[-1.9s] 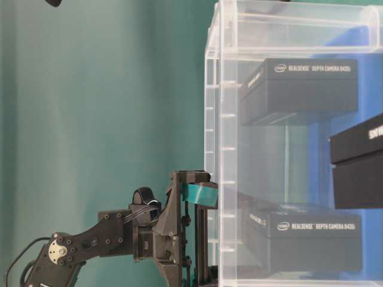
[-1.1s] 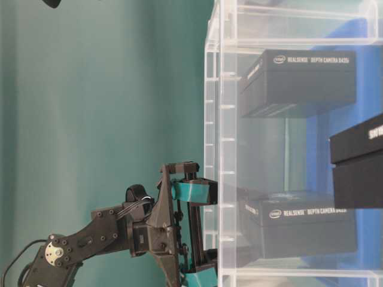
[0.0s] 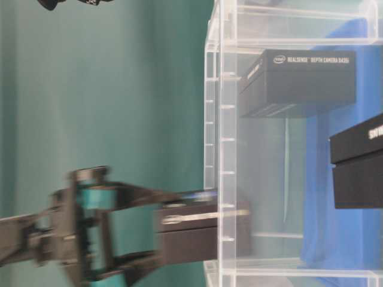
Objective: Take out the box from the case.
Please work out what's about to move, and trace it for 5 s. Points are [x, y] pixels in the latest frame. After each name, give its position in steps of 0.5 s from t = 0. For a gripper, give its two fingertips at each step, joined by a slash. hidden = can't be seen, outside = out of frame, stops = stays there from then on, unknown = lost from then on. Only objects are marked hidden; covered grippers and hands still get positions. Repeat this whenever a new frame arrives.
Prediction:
black RealSense camera box: [203, 226] [104, 235] [104, 238] [104, 238] [104, 239] [105, 239] [107, 247] [103, 275] [108, 286] [164, 286] [286, 286]
robot's left gripper: [185, 241]/[178, 199] [93, 253]/[81, 211] [91, 256]/[80, 214] [91, 256]/[80, 215] [91, 256]/[81, 215] [91, 256]/[81, 215] [95, 261]/[85, 218] outside/[71, 252] outside outside outside

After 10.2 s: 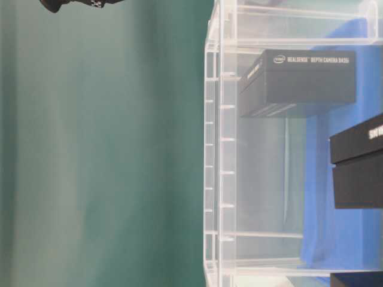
robot's right gripper: outside [185, 21]/outside [192, 111]/[201, 43] [195, 138]/[205, 70] [197, 133]/[205, 65] [196, 133]/[204, 65] [197, 133]/[205, 65] [197, 133]/[205, 65] [201, 130]/[209, 61] [219, 128]/[227, 60] [237, 127]/[245, 61]

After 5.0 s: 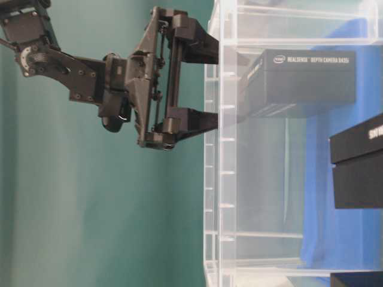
black RealSense camera box: [298, 84] [298, 84] [298, 84] [298, 83] [285, 81] [254, 77] [190, 72] [147, 69] [133, 67] stops
robot's right gripper: [236, 126]/[244, 61] [263, 128]/[268, 62] [264, 128]/[270, 63] [265, 119]/[269, 72] [260, 115]/[263, 67] [221, 111]/[223, 62] [158, 107]/[161, 58] [116, 102]/[119, 52] [112, 100]/[114, 51] stops

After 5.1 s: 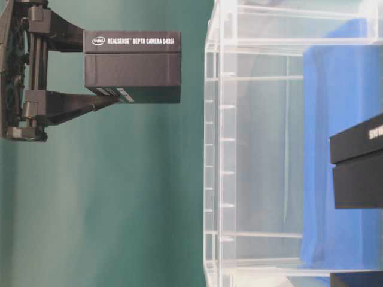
black RealSense camera box: [132, 67] [124, 60] [183, 45] [243, 29] [303, 12] [347, 10] [370, 10] [381, 9] stops
robot's right gripper: [111, 101]/[114, 51] [100, 102]/[103, 44] [74, 79]/[79, 1] [85, 77]/outside [246, 59]/outside [347, 42]/outside [359, 41]/outside [349, 59]/outside [339, 62]/outside [152, 53]/outside [81, 56]/outside

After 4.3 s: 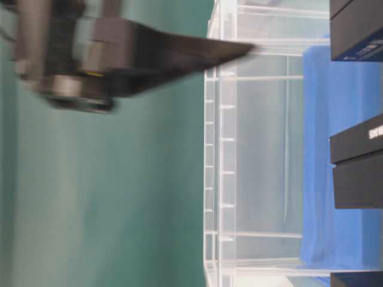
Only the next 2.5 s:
robot's right gripper: [233, 62]/outside [81, 56]/outside outside outside outside outside

